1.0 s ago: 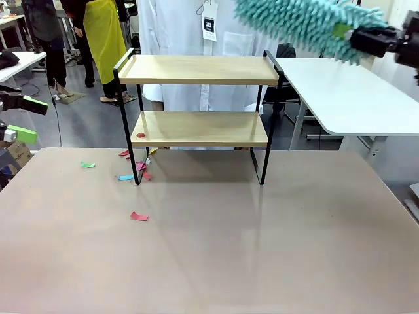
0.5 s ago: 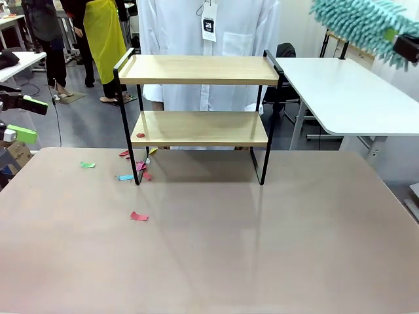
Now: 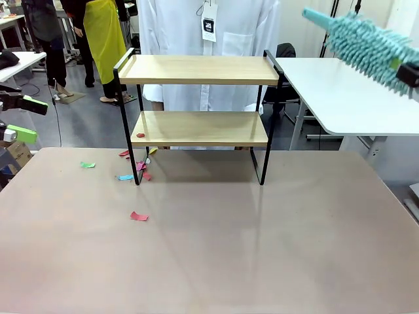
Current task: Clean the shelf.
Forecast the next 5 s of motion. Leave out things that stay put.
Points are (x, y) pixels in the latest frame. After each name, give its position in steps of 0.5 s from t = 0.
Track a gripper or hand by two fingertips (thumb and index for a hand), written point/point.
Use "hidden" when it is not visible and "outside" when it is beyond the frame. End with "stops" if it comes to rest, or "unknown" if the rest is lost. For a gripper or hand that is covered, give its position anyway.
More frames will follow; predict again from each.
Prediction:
teal microfiber duster: (369, 49) (367, 99) (365, 110) (365, 109) (365, 109) (365, 109) (365, 109) (365, 106) stops
hand on the right: (240, 139)/(238, 149) (240, 139)/(238, 149) (240, 139)/(238, 149) (258, 134)/(254, 146) (333, 109)/(320, 124) (343, 80)/(325, 96) (345, 81)/(323, 95) (346, 78)/(323, 93) (345, 78)/(322, 93) (344, 76)/(323, 92) (342, 79)/(321, 95)
robot's right gripper: (397, 64)/(392, 64) (385, 114)/(381, 114) (382, 120)/(378, 120) (382, 119)/(378, 119) (382, 119)/(378, 119) (382, 119)/(378, 119) (393, 120)/(374, 119) (409, 104)/(388, 101) outside outside outside

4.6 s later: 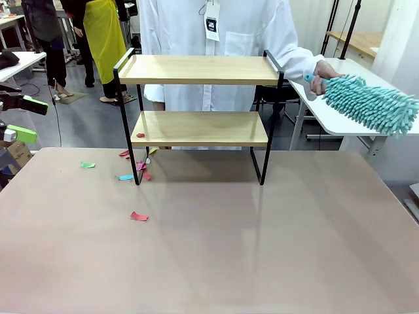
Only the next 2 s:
hand on the right: (344, 76)/(323, 92) (341, 79)/(321, 95) (338, 83)/(319, 99) outside outside

